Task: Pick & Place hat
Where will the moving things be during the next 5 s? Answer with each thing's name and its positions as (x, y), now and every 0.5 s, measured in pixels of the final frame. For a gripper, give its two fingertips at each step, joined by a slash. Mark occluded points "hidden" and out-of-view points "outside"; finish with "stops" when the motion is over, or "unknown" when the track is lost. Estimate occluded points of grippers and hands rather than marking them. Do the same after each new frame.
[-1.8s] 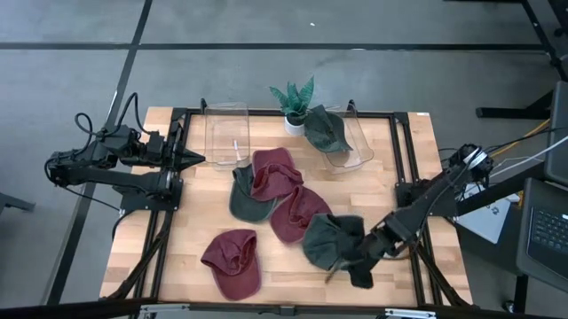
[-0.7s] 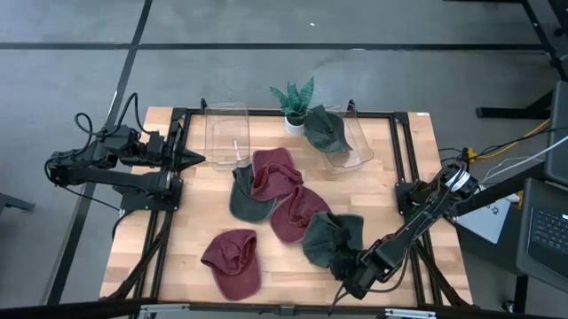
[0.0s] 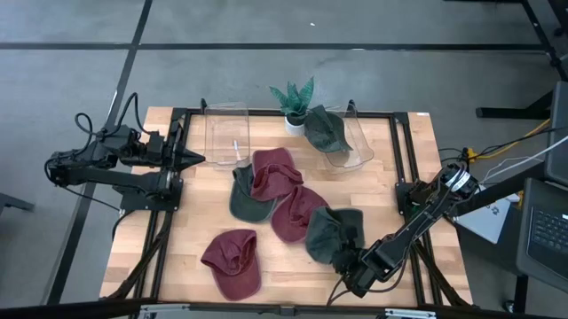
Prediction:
dark green cap: (334, 234) (332, 234) (330, 233) (327, 225) (322, 199) (319, 180) (315, 171) (310, 166) (307, 152) (311, 131) (316, 115)
robot's right gripper: (334, 258)/(333, 253) (335, 258)/(335, 257) (337, 257)/(337, 257) (340, 244)/(340, 244) (343, 221)/(343, 220) (341, 193)/(341, 193) (337, 186)/(337, 185) (335, 187)/(335, 186) (331, 173)/(332, 173) (329, 152)/(330, 151) (332, 134)/(332, 133)

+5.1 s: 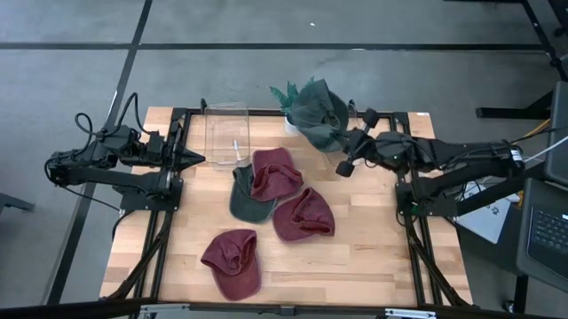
dark green cap: (319, 114) (332, 103) (333, 106) (335, 111) (334, 118) (331, 126) (330, 130) stops
robot's right gripper: (333, 131)/(333, 130) (343, 123)/(343, 122) (343, 124)/(343, 123) (345, 126)/(345, 126) (343, 133)/(343, 133) (340, 140)/(340, 139) (338, 148)/(339, 146) (339, 146)/(343, 139) (341, 149)/(347, 137) (349, 159)/(355, 150) (347, 196)/(351, 188)

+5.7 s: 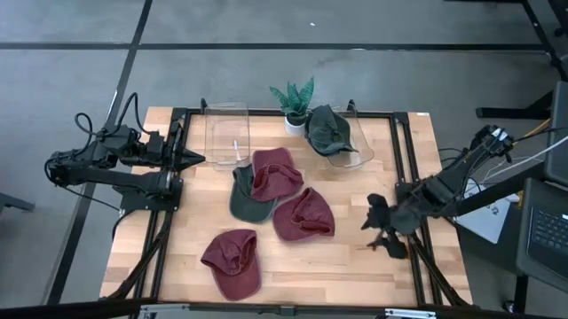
robot's left gripper: (206, 158)/(206, 159) (206, 158)/(206, 159) (206, 158)/(206, 159) (206, 158)/(206, 159) (206, 158)/(206, 159) (206, 158)/(206, 159) (206, 158)/(206, 159) (206, 158)/(206, 159) (206, 158)/(206, 159) (206, 158)/(206, 159) (204, 171)/(203, 172)
robot's right gripper: (366, 245)/(361, 230) (385, 260)/(375, 244) (386, 253)/(373, 239) (382, 235)/(372, 219) (374, 216)/(368, 200) (369, 218)/(363, 202) stops

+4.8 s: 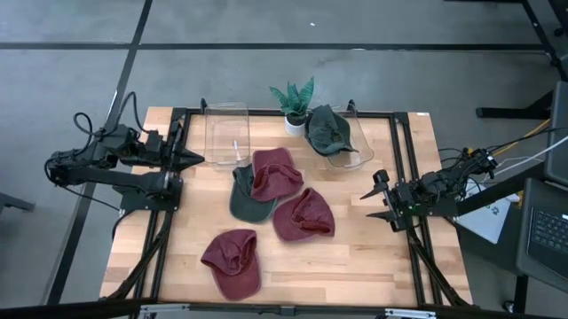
robot's left gripper: (205, 158)/(205, 159) (215, 181)/(214, 182) (246, 144)/(246, 144) (252, 148)/(252, 148) (253, 154)/(253, 154) (255, 189)/(255, 189) (233, 229)/(233, 230) (221, 234)/(219, 240) (224, 233)/(222, 242) (226, 230)/(224, 239) (230, 237)/(229, 241)

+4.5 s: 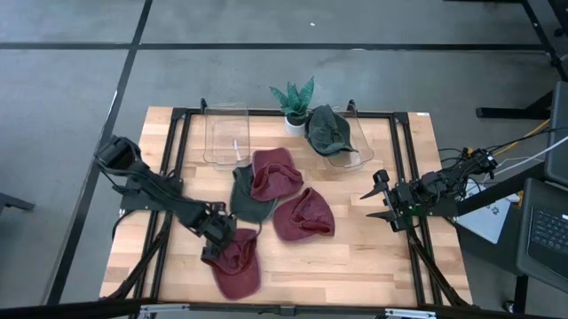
maroon cap: (233, 263) (238, 265) (237, 261) (237, 256) (238, 232) (241, 208) (241, 182) (241, 153) (238, 132) (232, 115) (229, 107)
robot's left gripper: (226, 230)/(224, 239) (230, 237)/(229, 241) (226, 243)/(226, 243) (226, 233)/(226, 233) (223, 217)/(223, 217) (229, 195)/(229, 195) (233, 162)/(233, 162) (227, 131)/(227, 131) (224, 119)/(224, 119) (220, 103)/(220, 103) (216, 104)/(216, 104)

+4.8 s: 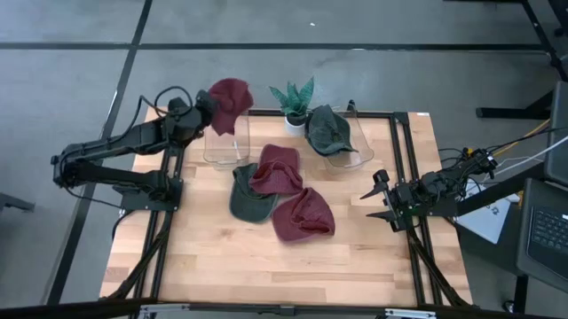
maroon cap: (229, 105) (230, 111) (230, 118) (231, 124) (232, 126) (222, 131) (212, 133) (203, 135) stops
robot's left gripper: (215, 99)/(215, 99) (222, 106)/(222, 106) (225, 115)/(225, 115) (225, 115)/(225, 115) (226, 119)/(226, 118) (220, 129)/(220, 128) (198, 135)/(199, 132) (191, 144)/(193, 142) (188, 148)/(193, 143) (188, 146)/(197, 142) (194, 158)/(202, 159)

